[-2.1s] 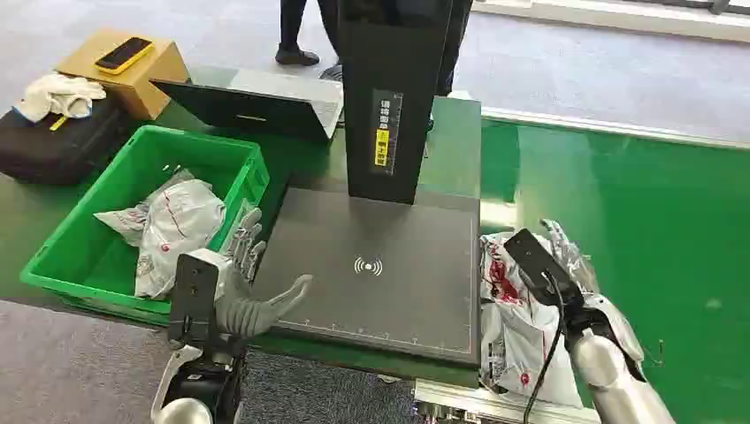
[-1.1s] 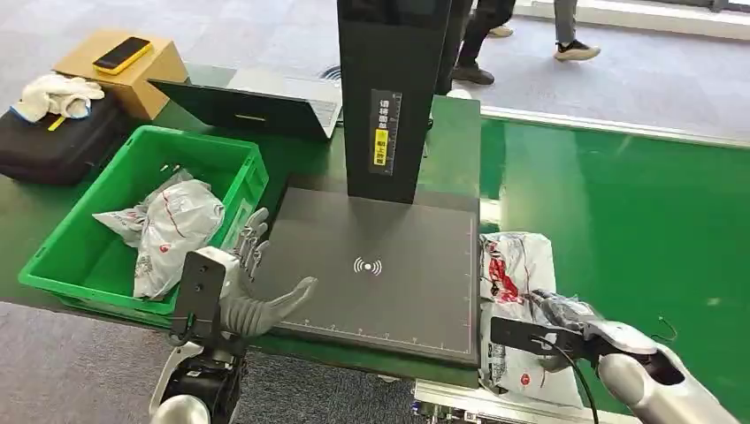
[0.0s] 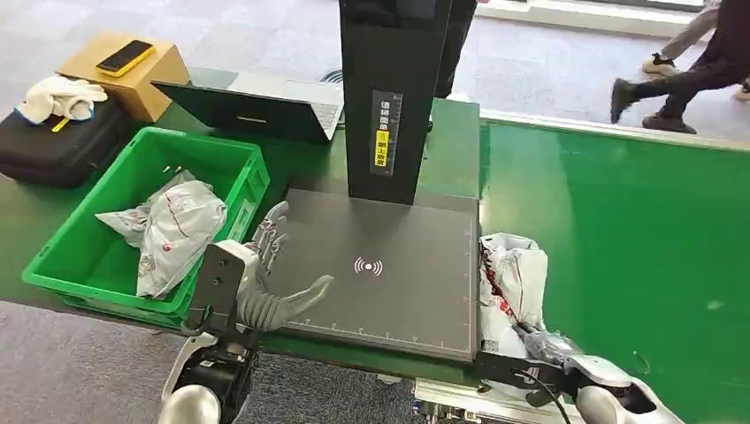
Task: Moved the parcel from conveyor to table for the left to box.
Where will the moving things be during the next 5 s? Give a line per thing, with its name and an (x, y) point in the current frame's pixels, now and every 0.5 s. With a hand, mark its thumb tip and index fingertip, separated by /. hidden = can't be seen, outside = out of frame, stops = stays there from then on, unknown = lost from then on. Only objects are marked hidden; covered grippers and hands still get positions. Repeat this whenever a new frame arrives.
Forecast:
white plastic parcel with red print: (518, 316) (516, 316) (512, 310) (559, 282) (645, 248) (668, 234) (635, 213) (422, 183) (376, 218) (371, 247) (363, 254)
left robot hand: (330, 278)/(285, 204) (330, 280)/(286, 207) (323, 279)/(276, 208) (308, 275)/(257, 208) (301, 274)/(248, 207) (304, 273)/(250, 206) (308, 271)/(255, 203) (320, 267)/(271, 197) (332, 269)/(282, 198) (334, 271)/(285, 202) (332, 275)/(283, 206)
right robot hand: (499, 356)/(519, 328) (496, 353)/(516, 330) (493, 344)/(516, 322) (534, 309)/(559, 275) (613, 274)/(630, 220) (641, 266)/(648, 214) (620, 252)/(621, 202) (429, 225)/(444, 185) (373, 261)/(396, 225) (366, 294)/(382, 252) (379, 295)/(391, 236)

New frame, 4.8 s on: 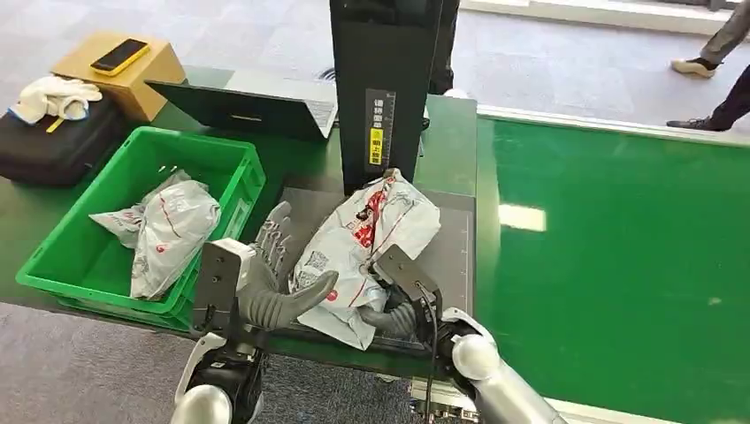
white plastic parcel with red print: (364, 254) (361, 254) (361, 254) (361, 254) (362, 255) (363, 256) (367, 259) (360, 253) (309, 189) (243, 147) (155, 140)
left robot hand: (335, 274)/(287, 204) (327, 278)/(277, 210) (333, 285)/(282, 213) (353, 290)/(337, 207) (361, 287)/(364, 203) (350, 273)/(347, 205) (348, 262)/(345, 214) (346, 248)/(344, 221) (300, 199)/(274, 171) (238, 166)/(196, 143) (153, 156)/(105, 145)
right robot hand: (362, 313)/(373, 265) (403, 269)/(420, 193) (511, 280)/(564, 158) (518, 281)/(576, 152) (525, 279)/(586, 148) (529, 272)/(593, 146) (534, 266)/(598, 145) (537, 262)/(602, 144) (542, 264)/(604, 154) (547, 270)/(609, 165) (552, 282)/(616, 175)

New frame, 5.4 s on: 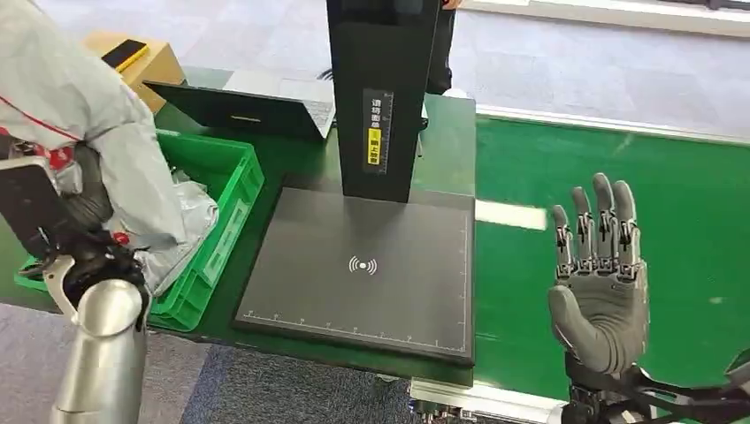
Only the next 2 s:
white plastic parcel with red print: (84, 135) (84, 172) (93, 181) (152, 182) (184, 182)
left robot hand: (84, 148)/(33, 146) (90, 185)/(33, 185) (108, 191)/(48, 193) (158, 174)/(83, 151) (140, 165)/(41, 151)
right robot hand: (557, 290)/(621, 183) (568, 296)/(635, 189) (572, 300)/(638, 191) (577, 303)/(645, 191) (584, 308)/(652, 197)

